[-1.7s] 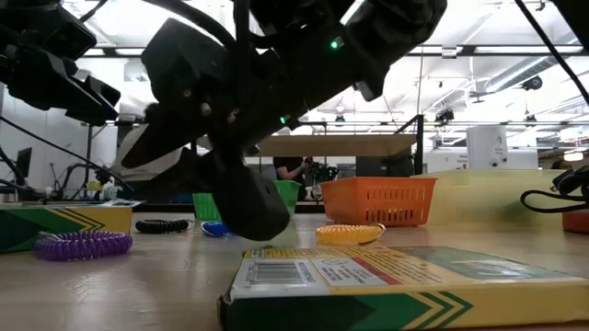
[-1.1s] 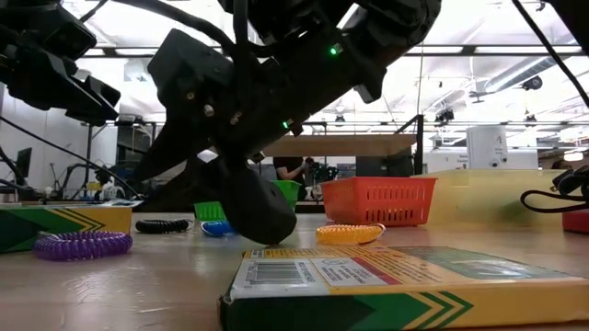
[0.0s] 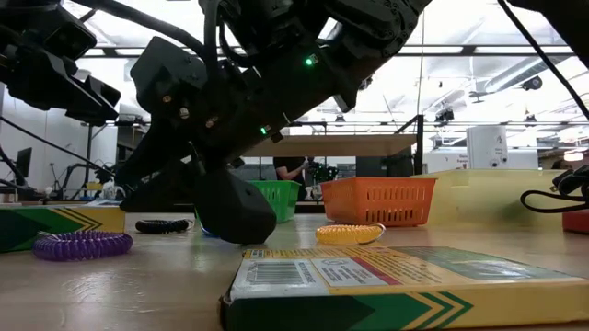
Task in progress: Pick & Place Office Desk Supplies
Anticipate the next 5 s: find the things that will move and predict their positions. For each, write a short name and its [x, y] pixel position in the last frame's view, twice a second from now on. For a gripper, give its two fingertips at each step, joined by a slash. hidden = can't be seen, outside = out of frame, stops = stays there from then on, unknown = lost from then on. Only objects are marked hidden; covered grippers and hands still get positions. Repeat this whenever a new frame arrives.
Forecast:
small green and yellow crayon box: [52, 226] [52, 226] [52, 226] [52, 226] [52, 226] [51, 225] [51, 225] [74, 226] [103, 226] [166, 228] [191, 229]
yellow coil keychain: [350, 234] [350, 234] [350, 234] [350, 234] [350, 234] [350, 234] [350, 234] [361, 234] [370, 234] stops
robot's right gripper: [132, 217]/[127, 194] [150, 226]/[145, 205] [152, 228]/[147, 208] [144, 231]/[139, 211] [134, 227]/[132, 219] [132, 228]/[129, 221] [137, 234]/[137, 234] [152, 231]/[152, 231] [210, 236]/[210, 236] [279, 214]/[279, 214] [297, 216]/[297, 216]

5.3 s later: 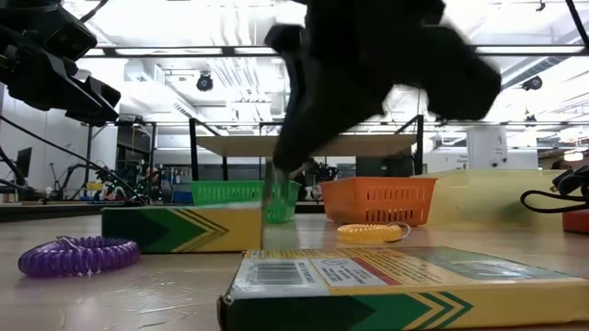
small green and yellow crayon box: [183, 228] [205, 229] [225, 231] stops
robot's left gripper: [116, 117]/[99, 111] [116, 117]/[99, 111] [116, 117]/[99, 111] [116, 117]/[99, 111] [116, 117]/[99, 111] [116, 117]/[99, 111] [116, 117]/[99, 111] [115, 121]/[98, 114] [113, 130]/[95, 124] [111, 134]/[94, 129] [111, 135]/[93, 130]
robot's right gripper: [282, 165]/[282, 165] [300, 156]/[300, 156] [306, 171]/[304, 168] [308, 179]/[301, 170] [320, 187]/[308, 175] [294, 107]/[306, 119] [273, 113]/[298, 139] [305, 112]/[321, 150] [302, 134]/[320, 171] [284, 173]/[307, 208] [264, 193]/[290, 227]

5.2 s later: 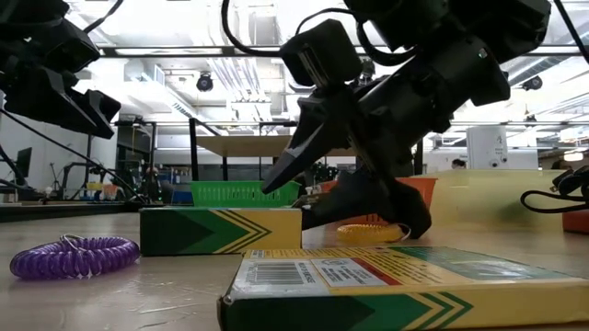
small green and yellow crayon box: [222, 231] [222, 231] [220, 231] [225, 231] [238, 197] [265, 156] [299, 120] [345, 93] [372, 83] [371, 129] [373, 161]
robot's right gripper: [265, 196]/[291, 229] [275, 210]/[291, 227] [282, 217]/[287, 222] [284, 213]/[284, 213] [277, 151]/[277, 151] [280, 97]/[280, 97] [308, 73]/[308, 73] [346, 52]/[346, 52] [363, 46]/[363, 46] [358, 100]/[358, 100] [354, 134]/[354, 134]

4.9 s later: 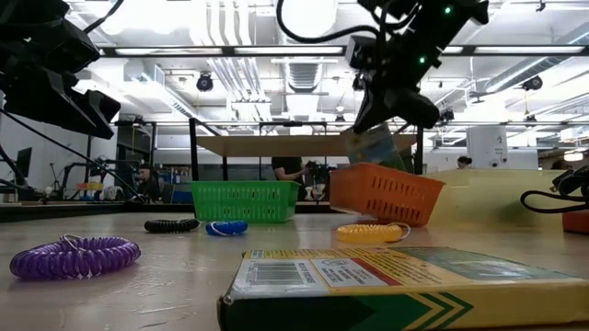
small green and yellow crayon box: [376, 161] [360, 161] [354, 166] [359, 174] [361, 177] [362, 177] [376, 182] [380, 185] stops
robot's right gripper: [355, 131]/[355, 131] [346, 130]/[346, 130] [338, 126]/[338, 126] [347, 144]/[347, 144] [347, 145]/[347, 145] [348, 146]/[348, 146] [363, 152]/[363, 152] [363, 152]/[363, 152] [346, 138]/[344, 138] [332, 103]/[328, 107] [348, 92]/[346, 97]

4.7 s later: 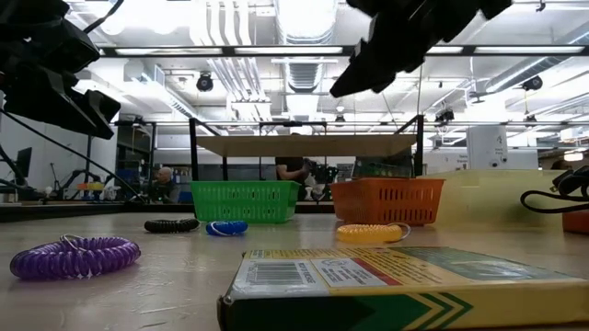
robot's right gripper: [336, 90]/[333, 94] [357, 75]/[352, 83] [342, 74]/[336, 85] outside outside/[320, 11] [346, 34]/[339, 43] [346, 33]/[339, 43] [346, 33]/[339, 42] [345, 34]/[340, 42] [351, 29]/[344, 41] [380, 16]/[370, 31]

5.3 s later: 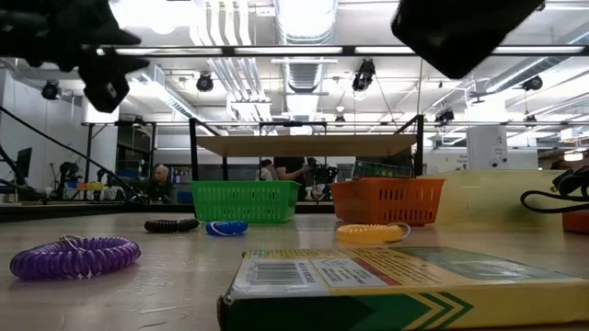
robot's left gripper: [146, 67]/[137, 47] [151, 47]/[141, 26] [134, 68]/[127, 43] outside outside [185, 36]/[183, 35] [227, 25]/[226, 24] [227, 35]/[225, 34] [194, 24]/[192, 24] [226, 69]/[225, 69] [262, 175]/[261, 176]
robot's right gripper: outside/[421, 25] [443, 5]/[434, 30] outside/[432, 25] [438, 17]/[430, 38] [444, 25]/[437, 44] outside outside outside outside outside/[490, 14] outside/[493, 25]

